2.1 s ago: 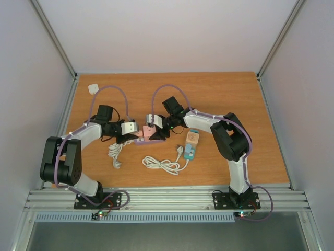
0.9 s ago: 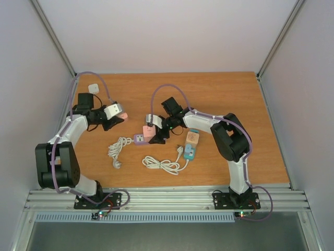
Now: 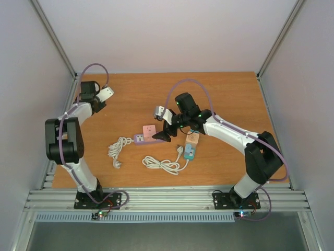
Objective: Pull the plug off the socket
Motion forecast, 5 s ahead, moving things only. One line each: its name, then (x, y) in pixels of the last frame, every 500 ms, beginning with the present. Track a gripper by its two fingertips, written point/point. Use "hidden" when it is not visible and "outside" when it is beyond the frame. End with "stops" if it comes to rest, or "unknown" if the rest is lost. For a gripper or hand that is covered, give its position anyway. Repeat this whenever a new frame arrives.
pink cube adapter: (149, 132) (149, 132) (149, 132) (149, 132) (149, 132) (149, 132) (149, 132) (149, 132) (147, 133) (143, 133) (140, 134)
purple power strip: (150, 138) (150, 138) (150, 138) (150, 138) (150, 138) (150, 138) (150, 138) (150, 138) (147, 139) (144, 139) (141, 140)
robot's left gripper: (97, 96)/(101, 100) (92, 96)/(95, 100) (91, 95)/(95, 100) (94, 95)/(101, 105) (101, 87)/(112, 102) (122, 102)/(126, 118) (140, 115)/(141, 133) (149, 121)/(149, 138) (152, 127)/(152, 138) (146, 127)/(146, 139) (140, 129)/(139, 141)
robot's right gripper: (155, 139)/(152, 118) (156, 139)/(155, 118) (156, 139)/(155, 118) (156, 139)/(155, 118) (158, 142)/(156, 121) (160, 142)/(158, 123) (161, 143)/(160, 124) (163, 145)/(161, 125) (163, 145)/(161, 126) (162, 147)/(160, 129) (153, 147)/(150, 131)

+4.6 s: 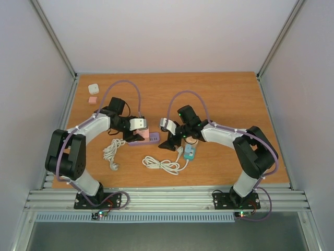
pink cube adapter: (143, 133) (139, 134) (137, 135) (137, 135) (136, 134) (135, 135) (135, 134) (135, 135) (133, 131) (120, 121) (112, 101)
purple power strip: (144, 139) (140, 140) (138, 141) stops
robot's left gripper: (145, 128)/(144, 139) (140, 129)/(139, 141) (141, 130)/(139, 141) (140, 130)/(139, 141) (139, 128)/(138, 140) (138, 130)/(138, 141) (138, 129)/(137, 140) (138, 129)/(137, 140) (138, 126)/(138, 137) (120, 114)/(123, 125) (107, 96)/(114, 101)
robot's right gripper: (161, 148)/(159, 130) (152, 147)/(149, 131) (148, 146)/(146, 135) stops

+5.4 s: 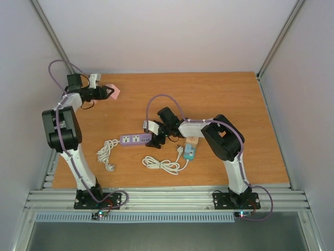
purple power strip: (136, 140) (136, 140) (136, 140) (136, 140) (136, 140) (136, 140) (136, 140) (136, 140) (142, 134) (160, 121) (197, 110)
robot's left gripper: (107, 89)/(114, 90) (108, 87)/(114, 84) (109, 85)/(115, 82) (105, 86)/(114, 82) (99, 86)/(109, 82) (94, 85)/(108, 83) (90, 92)/(107, 94) (83, 96)/(102, 99) (83, 97)/(102, 100) (85, 97)/(103, 100) (89, 97)/(106, 101)
robot's right gripper: (148, 147)/(146, 130) (148, 146)/(146, 129) (148, 145)/(146, 128) (148, 145)/(146, 128) (148, 145)/(146, 128) (148, 144)/(145, 127) (138, 144)/(133, 126) (138, 148)/(133, 135) (139, 143)/(136, 134) (159, 125)/(158, 117) (196, 112)/(198, 105)

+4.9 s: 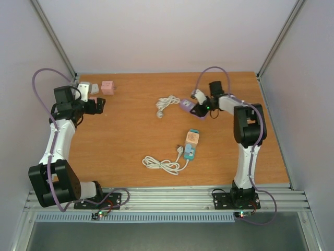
purple power strip: (193, 109) (231, 115) (251, 121) stops
teal power strip: (192, 144) (192, 144) (192, 144) (192, 144) (191, 144) (191, 144) (188, 134) (186, 133) (186, 133) (185, 134) (173, 144)
small blue plug: (188, 149) (188, 149) (188, 149) (188, 149) (188, 149) (188, 149) (179, 132) (177, 129) (177, 129) (175, 129) (163, 139)
beige cube adapter: (192, 139) (192, 139) (192, 139) (192, 139) (192, 139) (192, 139) (189, 129) (188, 127) (188, 127) (186, 129) (174, 138)
robot's left gripper: (88, 97)/(106, 100) (108, 101)/(122, 109) (133, 110)/(142, 123) (150, 130)/(154, 145) (156, 156)/(155, 167) (153, 155)/(152, 159) (136, 127)/(137, 131) (135, 115)/(140, 129) (142, 115)/(147, 130) (144, 116)/(149, 131) (144, 125)/(148, 138)
robot's right gripper: (192, 113)/(194, 105) (233, 113)/(239, 107) (249, 125)/(256, 120) (243, 118)/(253, 110) (222, 117)/(228, 107) (206, 116)/(209, 110) (201, 121)/(204, 115) (197, 131)/(200, 115) (191, 135)/(188, 118) (187, 133)/(185, 121) (176, 142)/(172, 130)

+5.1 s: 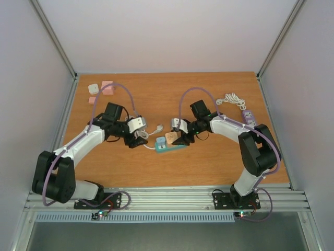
teal power strip: (171, 146) (163, 150) (161, 150) (161, 150) (161, 150) (161, 150) (161, 150) (161, 150) (161, 150) (161, 150) (154, 150)
small blue plug: (161, 141) (153, 145) (151, 144) (151, 143) (148, 137) (123, 119) (101, 110) (95, 109) (94, 109) (92, 111) (92, 111)
beige cube adapter: (172, 139) (164, 143) (163, 144) (163, 144) (163, 144) (163, 144) (163, 144) (162, 144) (162, 144) (162, 144) (155, 145)
robot's left gripper: (145, 129)/(148, 142) (153, 140)/(153, 151) (153, 141)/(153, 149) (153, 142)/(153, 147) (149, 134)/(150, 140) (122, 116)/(125, 119) (97, 108)/(101, 109) (92, 108)/(95, 108) (91, 108)/(95, 107) (87, 110)/(95, 108) (82, 100)/(93, 101)
robot's right gripper: (174, 144)/(170, 132) (166, 149)/(162, 137) (164, 149)/(161, 137) (164, 149)/(161, 137) (164, 149)/(161, 137) (164, 149)/(161, 137) (164, 149)/(161, 137) (164, 149)/(161, 137) (163, 149)/(161, 137) (163, 149)/(161, 137) (156, 151)/(154, 139)

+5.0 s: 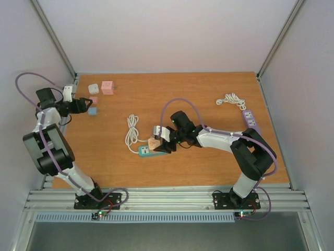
beige cube adapter: (154, 145) (148, 146) stops
robot's left gripper: (83, 100)/(93, 101) (107, 113)/(115, 119) (123, 122)/(129, 133) (143, 135)/(143, 152) (151, 142)/(150, 157) (151, 143)/(151, 154) stops
robot's right gripper: (156, 151)/(153, 139) (149, 153)/(147, 140) (159, 163)/(157, 144) (161, 163)/(158, 145) (161, 163)/(158, 148) (160, 159)/(158, 150) stops

